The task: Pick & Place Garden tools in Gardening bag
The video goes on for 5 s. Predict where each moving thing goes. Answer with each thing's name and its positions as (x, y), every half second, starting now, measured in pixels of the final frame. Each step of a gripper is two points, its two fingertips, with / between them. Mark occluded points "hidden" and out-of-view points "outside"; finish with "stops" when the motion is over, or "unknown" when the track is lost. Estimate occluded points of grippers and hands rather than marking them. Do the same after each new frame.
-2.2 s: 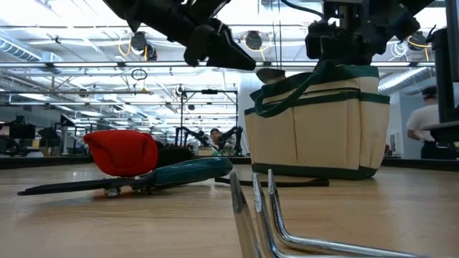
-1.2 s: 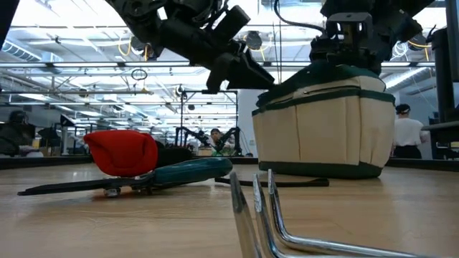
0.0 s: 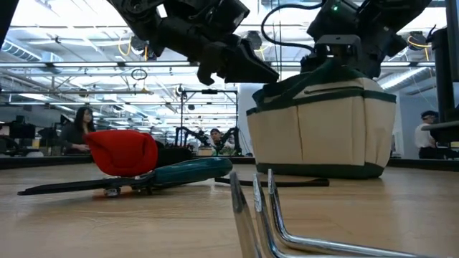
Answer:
beige and green gardening bag: (323, 123) (320, 124) (303, 125) (299, 126) (295, 125) stops
robot's left gripper: (278, 75)/(276, 78) (278, 76)/(275, 80) (271, 89)/(267, 93) (272, 87)/(268, 91) (256, 74)/(252, 77) (256, 67)/(252, 68) (236, 58)/(231, 51) (217, 69)/(213, 58) (211, 81)/(209, 68) (211, 80)/(208, 69) (220, 78)/(213, 73)
robot's right gripper: (318, 126)/(320, 132) (312, 127)/(314, 136) (287, 104)/(288, 117) (283, 105)/(283, 117) (283, 100)/(281, 114) (284, 67)/(279, 87) (292, 41)/(285, 63) (299, 18)/(289, 37) (306, 18)/(292, 33) outside/(326, 17) outside

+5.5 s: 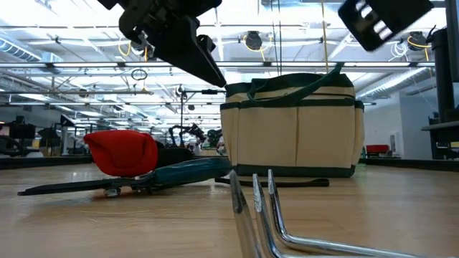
hand rake with wooden handle: (394, 242) (394, 242) (394, 242) (394, 242) (394, 242) (398, 247) (405, 252) (378, 218) (299, 66) (264, 15) (251, 23)
robot's left gripper: (224, 83)/(218, 81) (234, 74)/(227, 74) (237, 78)/(231, 78) (230, 86)/(226, 85) (227, 89)/(223, 88) (227, 90)/(223, 88) (227, 91)/(224, 89) (223, 84)/(220, 81) (200, 49)/(198, 44) (181, 37)/(181, 32) (176, 39)/(176, 32)
robot's right gripper: outside outside outside/(362, 21) outside outside outside outside outside (358, 63)/(348, 70) (305, 18)/(300, 25) (283, 43)/(281, 46)

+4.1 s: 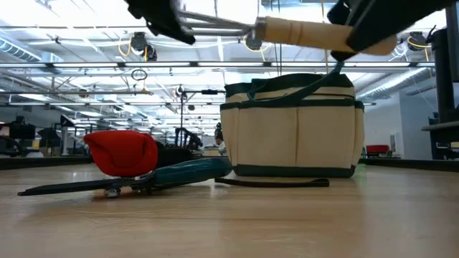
hand rake with wooden handle: (281, 30) (260, 11) (253, 28) (262, 54) (274, 74) hidden hidden hidden hidden hidden hidden
robot's left gripper: (195, 42)/(193, 36) (179, 38)/(179, 32) (174, 37)/(174, 30) (167, 40)/(166, 34) (168, 40)/(167, 33) (168, 40)/(167, 33) (171, 41)/(171, 35) (170, 40)/(169, 33) stops
robot's right gripper: (345, 49)/(336, 56) (299, 16)/(295, 22) (281, 52)/(280, 55) (296, 64)/(295, 65) (306, 78)/(305, 78) (319, 96)/(317, 95) (309, 105)/(307, 104) (299, 126)/(297, 124) (303, 129)/(301, 125) stops

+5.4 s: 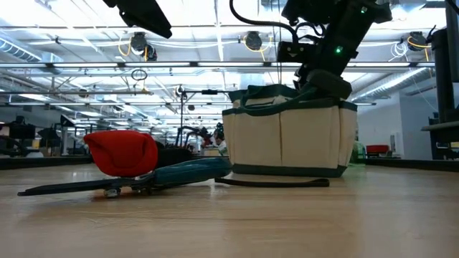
beige and green gardening bag: (289, 131) (288, 131) (285, 130) (283, 130) (283, 130) (281, 129) (281, 128) (281, 128) (277, 124) (271, 117) (278, 115)
robot's left gripper: (172, 36)/(170, 29) (172, 36)/(170, 29) (172, 36)/(170, 29) (172, 36)/(170, 29) (172, 36)/(170, 29) (172, 36)/(170, 29) (172, 36)/(170, 29) (172, 36)/(170, 29) (174, 34)/(169, 31) (183, 22)/(181, 16) (176, 27)/(172, 18)
robot's right gripper: (294, 126)/(292, 121) (292, 125)/(291, 120) (286, 122)/(285, 117) (280, 119)/(281, 115) (280, 119)/(281, 115) (278, 117)/(281, 115) (278, 117)/(281, 115) (278, 117)/(281, 115) (268, 110)/(272, 109) (243, 82)/(248, 83) (252, 80)/(255, 81)

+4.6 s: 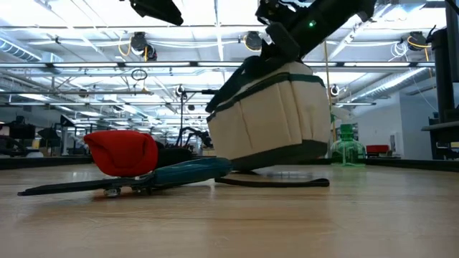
beige and green gardening bag: (270, 116) (280, 115) (280, 113) (278, 113) (277, 123) (274, 125) (264, 127) (254, 128) (248, 128) (243, 128) (243, 128)
robot's left gripper: (183, 23)/(181, 17) (169, 30)/(163, 20) (119, 49)/(112, 34) (197, 22)/(191, 16) (234, 82)/(232, 85) (243, 82)/(237, 86) (235, 95)/(229, 99) (225, 109)/(225, 109) (210, 114)/(208, 116) (207, 98)/(204, 105) (171, 66)/(169, 68)
robot's right gripper: (245, 83)/(249, 83) (257, 81)/(259, 83) (254, 78)/(259, 81) (250, 79)/(256, 82) (264, 103)/(268, 102) (255, 94)/(259, 94) (254, 93)/(258, 93) (251, 89)/(255, 88) (236, 59)/(246, 61) (234, 51)/(245, 58) (237, 54)/(247, 63)

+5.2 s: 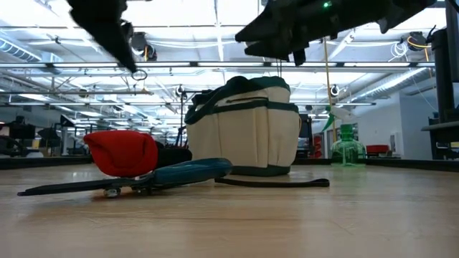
green-handled pruning shears: hidden hidden hidden hidden hidden hidden hidden hidden hidden (11, 167) (63, 82)
robot's left gripper: (135, 73)/(130, 68) (56, 77)/(41, 61) outside outside outside outside outside outside outside outside (84, 96)/(75, 96)
robot's right gripper: (237, 39)/(246, 52) (241, 9)/(247, 26) (241, 14)/(246, 27) (240, 18)/(245, 30) stops

